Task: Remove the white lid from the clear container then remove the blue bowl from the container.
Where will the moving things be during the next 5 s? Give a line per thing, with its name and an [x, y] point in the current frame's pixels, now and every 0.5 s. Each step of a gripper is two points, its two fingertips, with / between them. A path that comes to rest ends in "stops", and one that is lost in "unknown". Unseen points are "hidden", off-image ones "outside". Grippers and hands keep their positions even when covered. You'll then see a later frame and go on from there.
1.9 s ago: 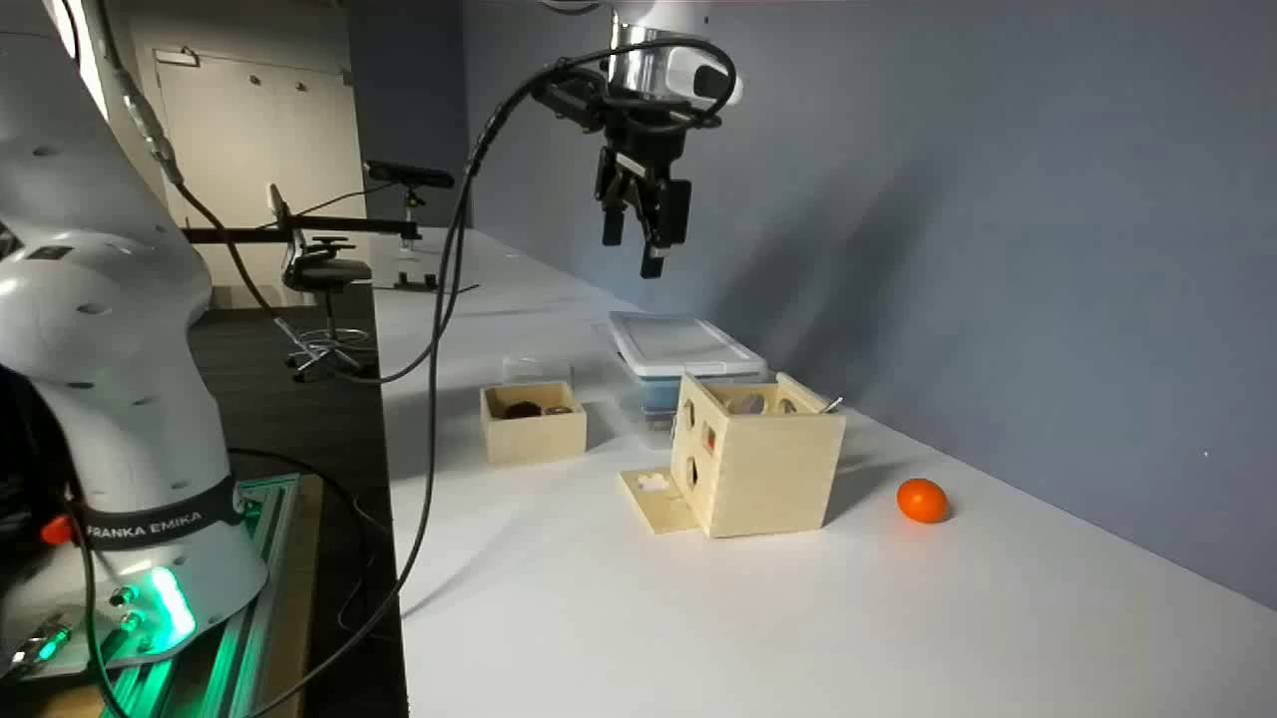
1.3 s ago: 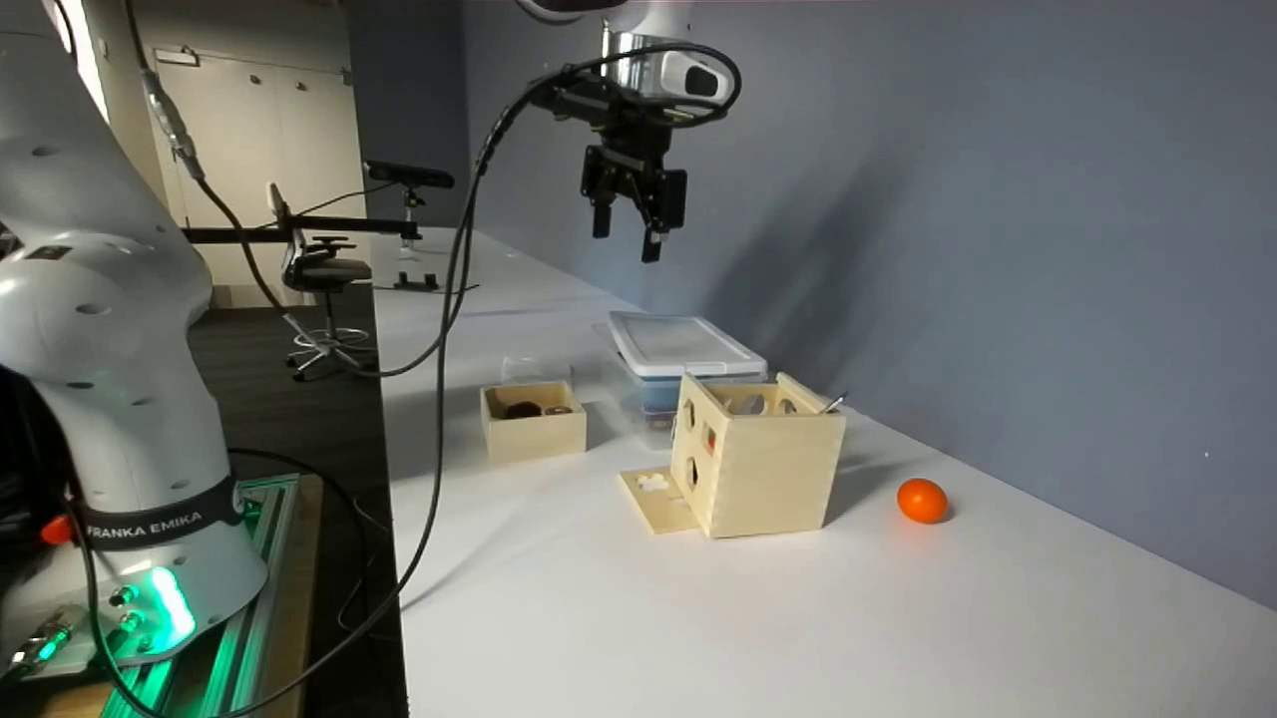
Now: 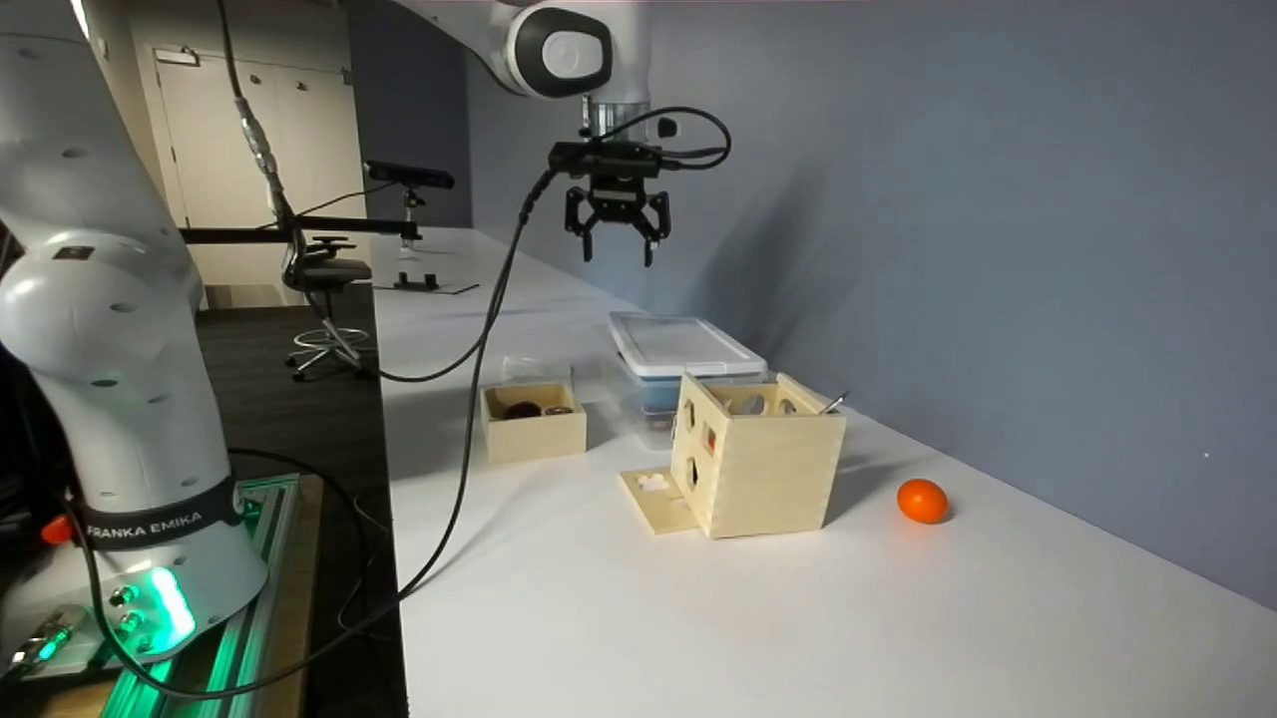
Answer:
white lid: [684, 343] [684, 343] [684, 343] [684, 343] [684, 343] [684, 343] [684, 343] [689, 344] [707, 344] [715, 333] [706, 318]
gripper: [647, 265]/[592, 261] [652, 271]/[597, 269] [649, 312]/[599, 315] [657, 325]/[608, 333] [656, 329]/[608, 340] [657, 327]/[609, 339] [661, 327]/[614, 339] [661, 340]/[614, 350] [673, 322]/[649, 329] [685, 303]/[674, 307] [679, 275]/[673, 279]

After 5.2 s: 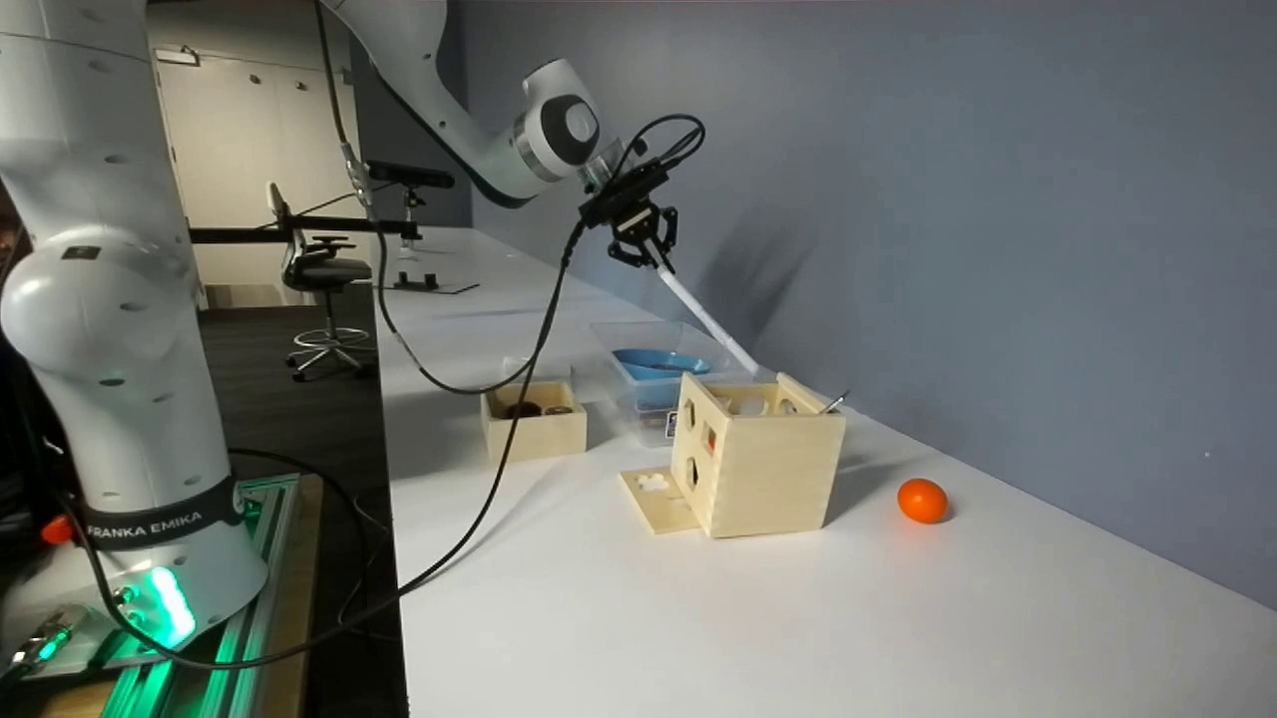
white lid: [700, 313] [712, 312] [723, 317] [740, 340] [763, 361] [772, 382] [778, 395] stops
gripper: [672, 273]/[665, 277] [669, 275]/[663, 279] [686, 276]/[681, 281] [708, 307]/[703, 312] [744, 298]/[726, 312] [773, 232]/[733, 262] [722, 220]/[683, 247] [672, 288]/[628, 303] [673, 303]/[626, 315] [652, 315]/[604, 321] [651, 321]/[601, 324]

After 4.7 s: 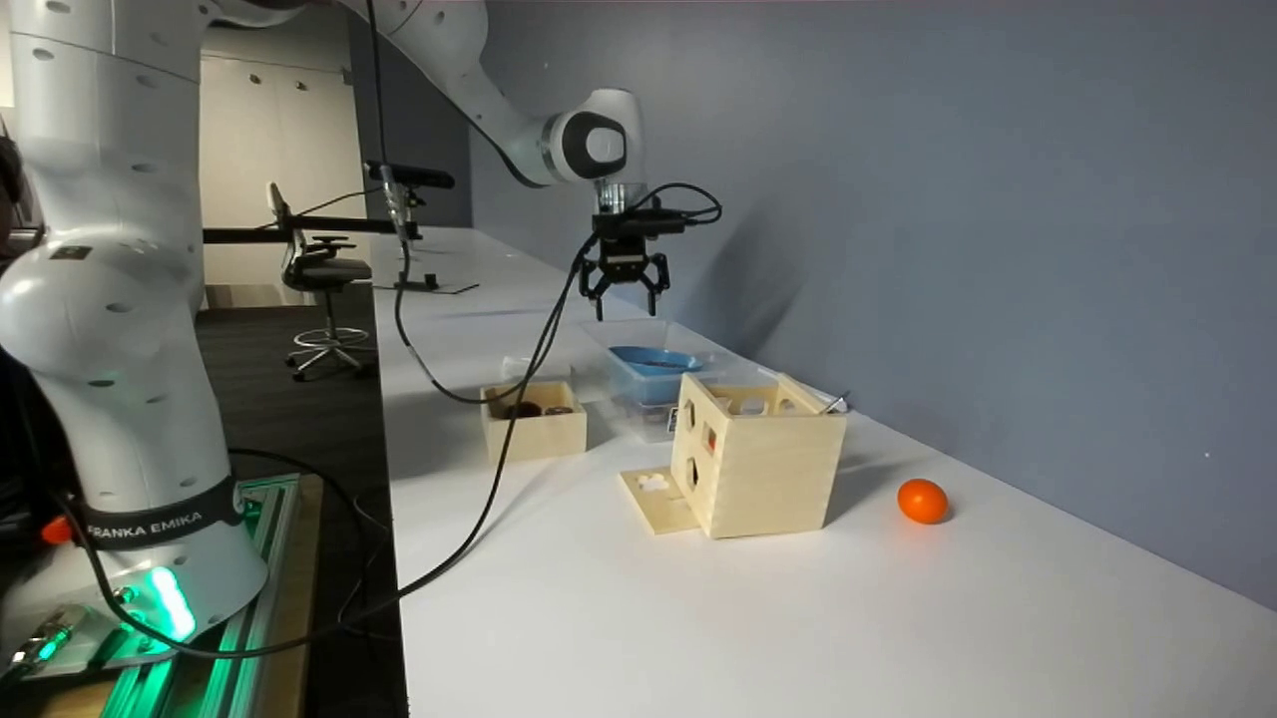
blue bowl: [654, 373] [654, 373] [654, 373] [654, 373] [654, 373] [654, 373] [654, 373] [656, 373] [658, 374] [662, 369] [671, 342]
gripper: [651, 315]/[603, 321] [650, 320]/[599, 323] [622, 307]/[576, 309] [624, 312]/[585, 313] [637, 309]/[599, 311] [652, 319]/[615, 321] [649, 340]/[612, 341] [649, 355]/[616, 355] [639, 364]/[626, 364] [637, 357]/[634, 357] [639, 328]/[637, 329]

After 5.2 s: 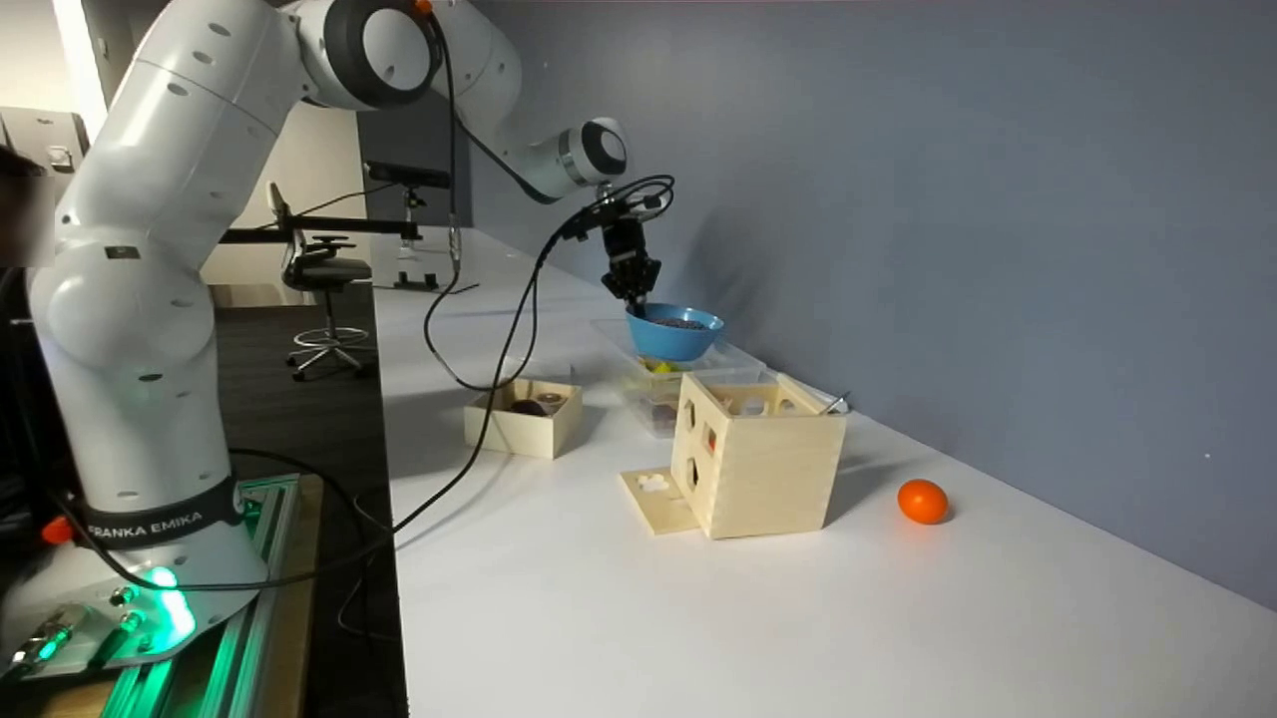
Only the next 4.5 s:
blue bowl: [674, 331] [673, 275] [648, 249] [635, 255] [626, 281] [606, 298] [608, 318] [615, 326] stops
gripper: [641, 318]/[639, 319] [640, 270]/[638, 271] [613, 244]/[611, 245] [600, 250]/[598, 251] [593, 278]/[591, 279] [573, 294]/[571, 295] [576, 314]/[574, 315] [585, 323]/[583, 324] [587, 326]/[585, 327] [595, 317]/[585, 322]

